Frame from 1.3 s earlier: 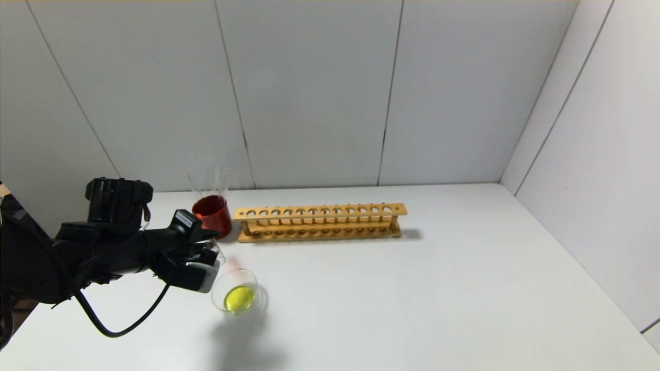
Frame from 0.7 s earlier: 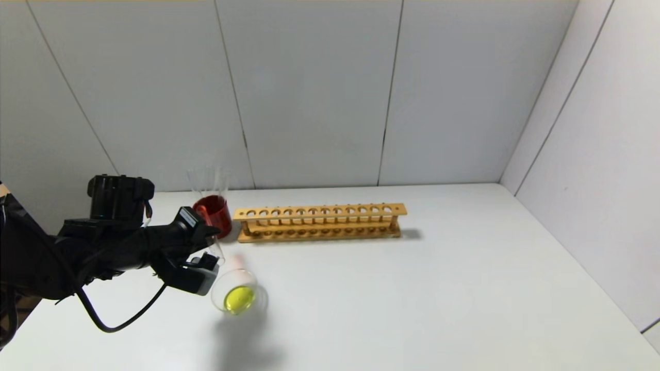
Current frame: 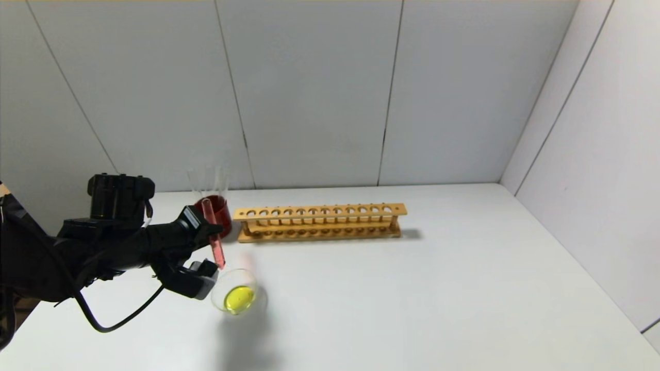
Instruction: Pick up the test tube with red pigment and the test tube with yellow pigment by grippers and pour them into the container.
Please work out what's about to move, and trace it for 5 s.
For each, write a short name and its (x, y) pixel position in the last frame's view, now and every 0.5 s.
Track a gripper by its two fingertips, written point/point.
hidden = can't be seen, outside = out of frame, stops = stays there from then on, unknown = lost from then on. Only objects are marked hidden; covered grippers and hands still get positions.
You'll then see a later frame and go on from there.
glass test tube with red pigment: (213, 234) (218, 240) (221, 237) (219, 234) (222, 232) (226, 229) (228, 225) (228, 225) (223, 215) (201, 195) (177, 174)
robot's left gripper: (220, 228)/(217, 233) (226, 237)/(222, 243) (228, 233)/(224, 238) (226, 232)/(222, 236) (228, 229)/(223, 233) (234, 225)/(229, 228) (235, 222)/(230, 225) (235, 221)/(230, 224) (227, 205)/(224, 212) (182, 169)/(187, 178) (172, 161)/(181, 164)

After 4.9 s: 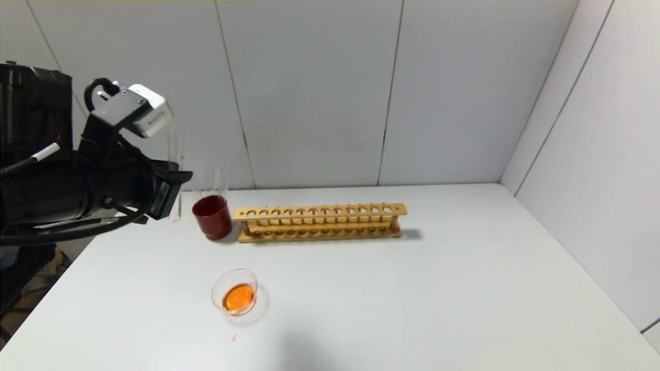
glass test tube with red pigment: (176, 174) (178, 176) (180, 177) (183, 181) (189, 194) (195, 199) (200, 203) stops
robot's left gripper: (177, 162)/(185, 167) (153, 148)/(161, 148) (177, 163)/(183, 161) (186, 176)/(191, 174) (189, 188)/(195, 187) (193, 195)/(199, 194) (189, 190)/(205, 188) (175, 172)/(213, 166) (88, 111)/(147, 103) outside outside

